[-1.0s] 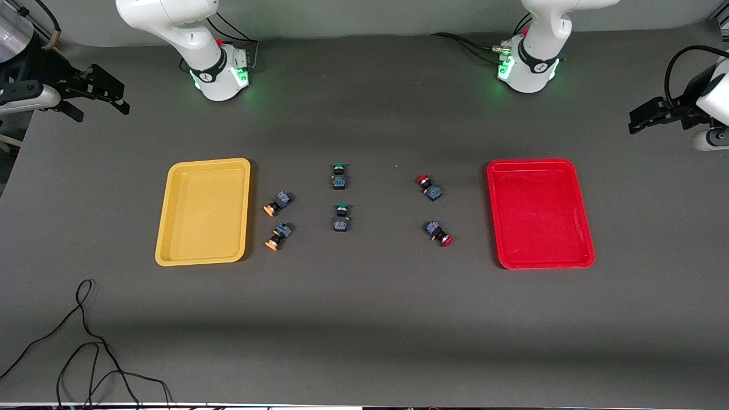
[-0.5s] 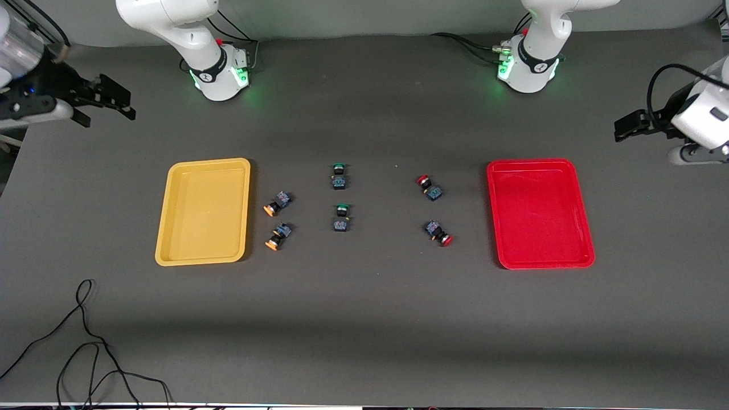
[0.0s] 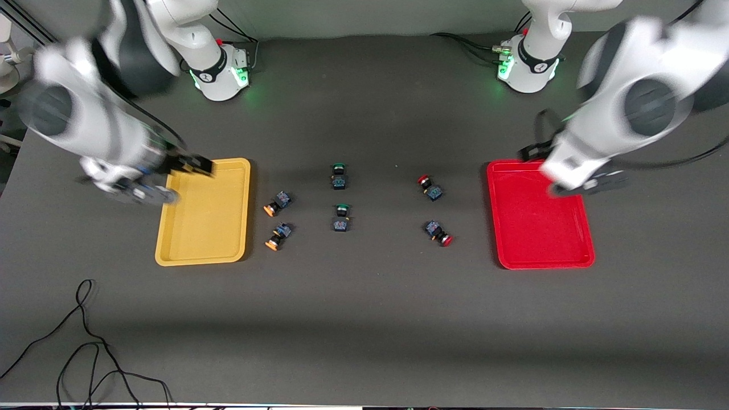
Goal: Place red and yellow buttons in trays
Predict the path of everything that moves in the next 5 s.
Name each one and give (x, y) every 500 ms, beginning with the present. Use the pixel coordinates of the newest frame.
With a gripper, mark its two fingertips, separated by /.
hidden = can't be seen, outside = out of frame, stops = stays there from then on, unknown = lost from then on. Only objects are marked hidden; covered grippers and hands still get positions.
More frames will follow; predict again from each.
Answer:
yellow push button: (277, 204) (277, 204) (277, 204) (277, 204) (277, 204) (258, 200) (213, 189) (204, 187) stops
red push button: (429, 188) (429, 188) (429, 188) (429, 188) (445, 179) (513, 153) (579, 146) (547, 178) (536, 188) (533, 190) hidden
robot's left gripper: (532, 158)/(574, 150) (460, 213)/(489, 198) (426, 212)/(448, 194) (423, 199)/(442, 183) (436, 193)/(446, 185) (518, 163)/(532, 155) (578, 161)/(594, 156) (542, 186)/(555, 182) (530, 195)/(548, 189) (537, 173)/(575, 161) (460, 206)/(494, 190)
robot's right gripper: (172, 170)/(209, 172) (244, 199)/(271, 208) (256, 198)/(281, 211) (263, 197)/(286, 210) (273, 201)/(284, 208) (264, 197)/(275, 205) (199, 186)/(210, 192) (199, 185)/(210, 190) (196, 187)/(207, 193) (190, 200)/(212, 211) (249, 214)/(272, 231)

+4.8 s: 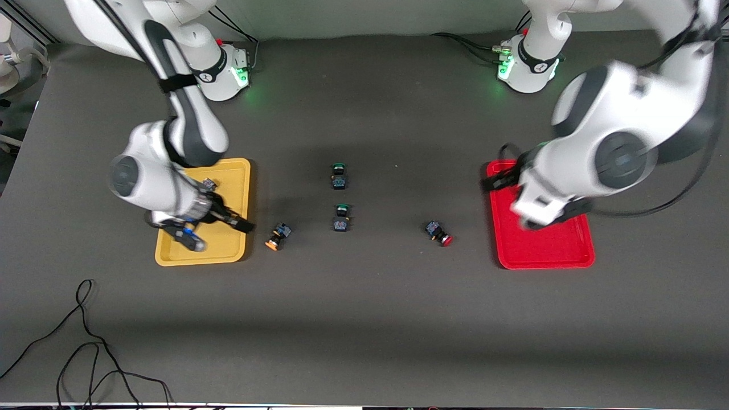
yellow push button: (278, 237) (278, 237) (278, 237) (274, 236) (236, 224) (213, 216) stops
red push button: (439, 233) (439, 233) (439, 233) (444, 230) (497, 197) (561, 186) (587, 206) (565, 222) (556, 229) stops
robot's left gripper: (489, 183)/(526, 169) (423, 234)/(449, 216) (422, 240)/(443, 221) (427, 234)/(436, 226) (475, 198)/(489, 188) (557, 164)/(574, 159) (573, 201)/(588, 198) (555, 220)/(569, 217) (547, 221)/(566, 217) (594, 177)/(634, 171) (607, 160)/(652, 156)
robot's right gripper: (230, 212)/(253, 227) (265, 223)/(287, 239) (268, 226)/(290, 242) (277, 231)/(287, 238) (250, 220)/(258, 226) (210, 212)/(219, 217) (205, 212)/(216, 218) (189, 208)/(213, 219) (145, 184)/(176, 189) (115, 130)/(153, 129) (98, 118)/(137, 115)

